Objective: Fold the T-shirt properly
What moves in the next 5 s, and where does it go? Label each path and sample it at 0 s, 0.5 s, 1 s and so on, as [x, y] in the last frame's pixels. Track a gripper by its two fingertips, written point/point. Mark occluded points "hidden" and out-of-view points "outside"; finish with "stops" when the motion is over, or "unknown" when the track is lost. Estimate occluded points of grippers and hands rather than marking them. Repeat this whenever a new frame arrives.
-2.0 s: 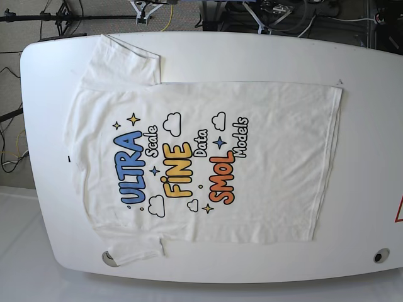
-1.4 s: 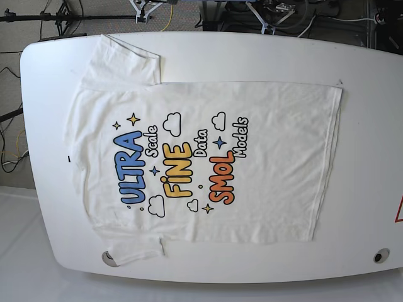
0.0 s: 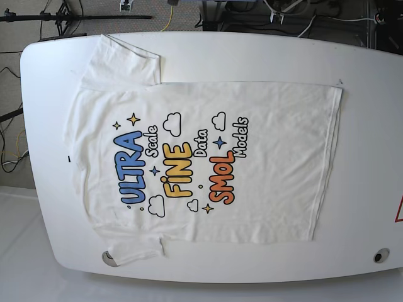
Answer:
robot's left gripper: [273, 13]/[269, 12] [271, 9]/[267, 9] [274, 18]/[271, 18] [292, 8]/[289, 7] [300, 11]/[296, 10] [300, 18]/[295, 17] [304, 16]/[299, 15] [316, 31]/[310, 29] [330, 44]/[322, 41] [352, 58]/[343, 56] [344, 72]/[335, 70]
robot's right gripper: outside outside outside outside outside outside outside [120, 1]/[119, 1] [119, 11]/[118, 11] [124, 32]/[123, 32] [97, 77]/[94, 76]

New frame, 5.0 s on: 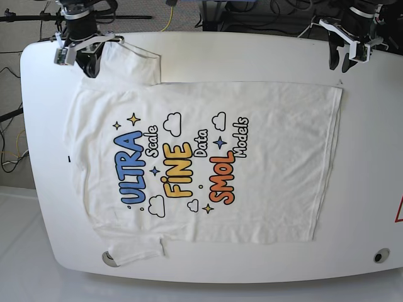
robot's left gripper: [344, 72]/[335, 70] [338, 81]/[327, 77] [343, 87]/[330, 83] [341, 86]/[327, 82] [343, 91]/[329, 86] [343, 89]/[329, 85] [345, 89]/[331, 85] [345, 90]/[331, 86] [345, 92]/[331, 88] [348, 91]/[334, 88] [358, 93]/[348, 94]
robot's right gripper: [97, 77]/[94, 76] [95, 84]/[84, 82] [87, 86]/[72, 85] [73, 85]/[59, 83] [78, 78]/[65, 75] [90, 91]/[77, 88] [91, 88]/[80, 85] [88, 85]/[77, 81] [94, 86]/[83, 83] [108, 86]/[97, 83] [107, 86]/[96, 83]

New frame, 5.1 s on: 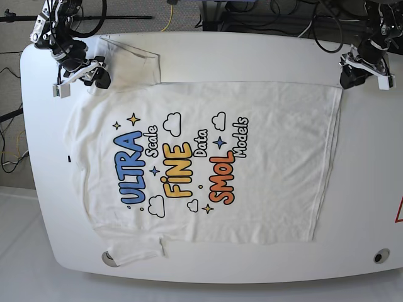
white printed T-shirt: [195, 158] [195, 158] [195, 158] [195, 158] [195, 158] [195, 158] [195, 158] [195, 158] [197, 157] [198, 151] [197, 141]
robot's left gripper: [356, 84]/[347, 87] [352, 81]/[344, 84] [350, 78]/[341, 81] [350, 82]/[341, 85] [345, 91]/[336, 94] [340, 95]/[331, 98] [334, 94]/[334, 94] [334, 92]/[333, 92] [336, 90]/[336, 90] [342, 80]/[341, 80] [340, 72]/[340, 72]
robot's right gripper: [106, 86]/[96, 83] [107, 86]/[99, 84] [107, 84]/[106, 84] [106, 84]/[106, 84] [107, 84]/[106, 84] [107, 84]/[106, 84] [107, 84]/[106, 84] [107, 84]/[106, 84] [106, 83]/[105, 83] [104, 77]/[103, 77] [94, 72]/[94, 71]

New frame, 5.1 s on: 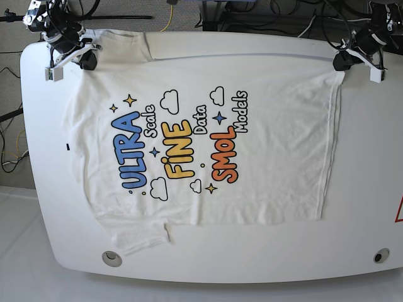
white printed T-shirt: [196, 139] [195, 130] [199, 126] [201, 129] [200, 141] [200, 148] [200, 151] [200, 154] [200, 156] stops
robot's left gripper: [341, 70]/[341, 70] [346, 69]/[346, 69] [353, 64]/[353, 64] [356, 75]/[355, 75] [355, 102]/[354, 102] [354, 112]/[354, 112] [351, 126]/[351, 126] [350, 126]/[350, 126] [349, 126]/[349, 126] [346, 133]/[346, 133] [344, 135]/[344, 135]
robot's right gripper: [91, 69]/[91, 68] [90, 65]/[90, 65] [92, 62]/[91, 62] [91, 74]/[90, 74] [90, 94]/[89, 94] [91, 106]/[90, 106] [96, 120]/[95, 120] [97, 122]/[96, 122] [104, 130]/[103, 130] [104, 135]/[103, 135] [105, 134]/[104, 134]

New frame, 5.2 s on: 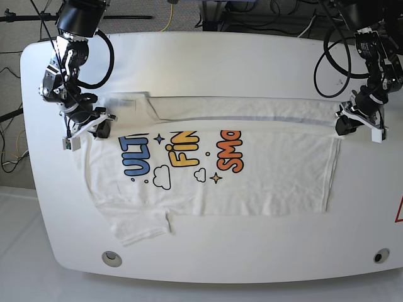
robot's left gripper: [347, 134]/[342, 135] [352, 138]/[345, 140] [353, 139]/[347, 141] [354, 134]/[342, 135] [353, 135]/[340, 135] [351, 139]/[341, 138] [344, 140]/[332, 138] [350, 138]/[330, 135] [349, 139]/[330, 135] [343, 127]/[324, 124] [342, 124]/[323, 121]
robot's right gripper: [107, 137]/[105, 137] [113, 144]/[102, 142] [114, 145]/[103, 145] [99, 148]/[82, 146] [98, 151]/[83, 151] [105, 138]/[92, 139] [90, 127]/[70, 129] [88, 130]/[66, 131] [94, 120]/[74, 120] stops

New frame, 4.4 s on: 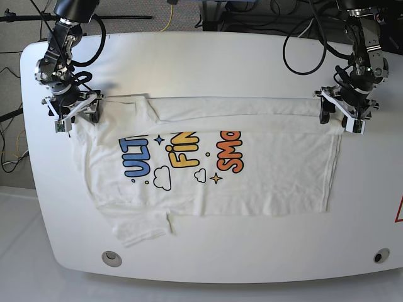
white printed T-shirt: [200, 160] [200, 161] [198, 161] [198, 161] [197, 154] [197, 144] [199, 125] [201, 117] [204, 110] [205, 107] [206, 107]
robot's left gripper: [343, 128]/[325, 125] [342, 124]/[324, 121] [345, 125]/[325, 122] [334, 118]/[333, 118] [332, 115]/[331, 115] [329, 91]/[328, 91] [332, 70]/[331, 70] [343, 66]/[342, 65] [347, 67]/[346, 67] [344, 64]/[342, 63] [356, 65]/[337, 58]
robot's right gripper: [95, 120]/[75, 120] [95, 121]/[76, 120] [89, 122]/[83, 122] [88, 121]/[86, 121] [87, 116]/[85, 116] [88, 95]/[86, 95] [90, 74]/[88, 75] [92, 64]/[90, 64] [92, 62]/[90, 63] [92, 62]/[89, 63] [100, 62]/[77, 66]

